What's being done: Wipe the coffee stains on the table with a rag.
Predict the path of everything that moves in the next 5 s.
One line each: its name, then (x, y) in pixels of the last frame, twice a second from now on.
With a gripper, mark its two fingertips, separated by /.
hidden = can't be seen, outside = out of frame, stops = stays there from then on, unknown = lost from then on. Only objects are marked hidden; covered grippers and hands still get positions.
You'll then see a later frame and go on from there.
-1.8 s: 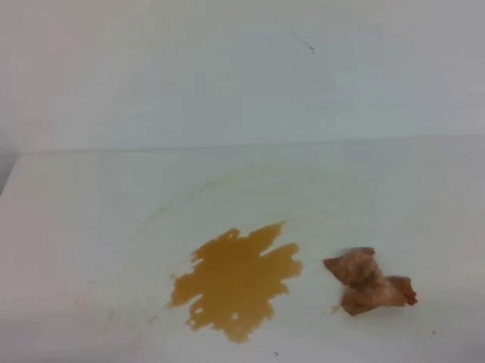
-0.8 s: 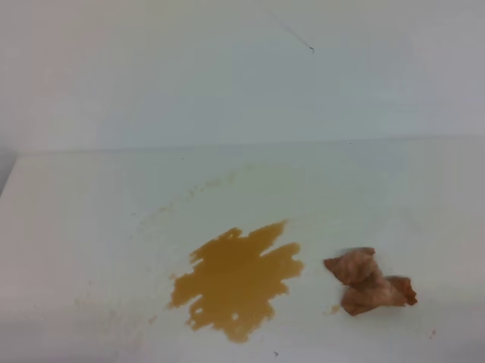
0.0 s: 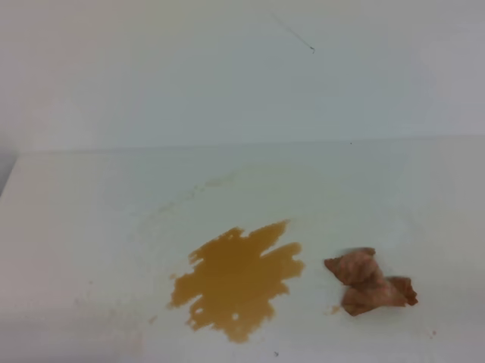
brown rag: (369, 283) (369, 283) (369, 283) (369, 283) (369, 283) (369, 283) (357, 276) (284, 289) (236, 305) (233, 309) (222, 310)
robot's right gripper: outside outside outside outside (380, 223)/(415, 200) (363, 266)/(397, 245) (357, 263)/(360, 260) (263, 266)/(264, 265) (218, 296)/(233, 257) (222, 305)/(237, 255) (223, 311)/(227, 297)

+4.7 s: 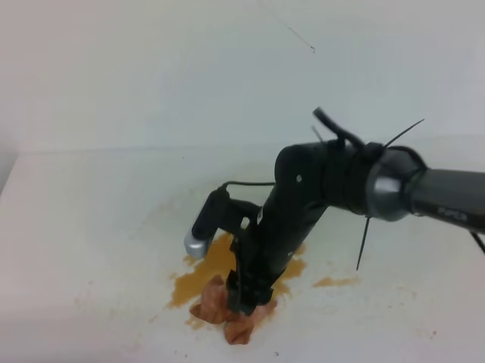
brown rag: (233, 309) (214, 310) (204, 306) (218, 285) (241, 259) (241, 262) (241, 273) (246, 278) (273, 255) (277, 236) (238, 234)
robot's right gripper: (229, 306)/(240, 269) (204, 311)/(206, 303) (178, 302)/(181, 295) (219, 257)/(222, 251) (230, 230)/(242, 208) (228, 244)/(233, 202) (242, 269)/(243, 248) (243, 281)/(243, 280) (277, 257)/(278, 256) (295, 229)/(296, 228) (219, 206)/(219, 205)

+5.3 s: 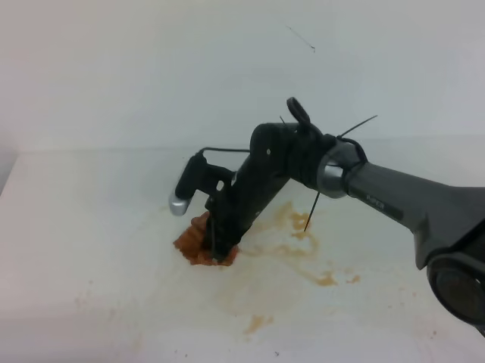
brown rag: (207, 241) (278, 211) (306, 220) (298, 258) (290, 279) (280, 272) (306, 266) (354, 262) (406, 258) (437, 262) (431, 268)
robot's right gripper: (216, 225)/(216, 223) (293, 218)/(294, 216) (322, 229)/(323, 228) (330, 268)/(331, 265) (272, 271)/(273, 267) (275, 243)/(277, 240) (244, 310)/(246, 306) (299, 262)/(301, 258) (434, 226)/(438, 224) (445, 233)/(476, 222) (470, 164)/outside

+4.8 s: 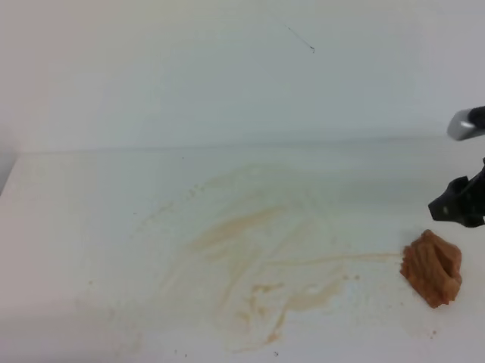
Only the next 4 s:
robot's right gripper: (445, 200)/(483, 185) outside outside outside outside outside stops

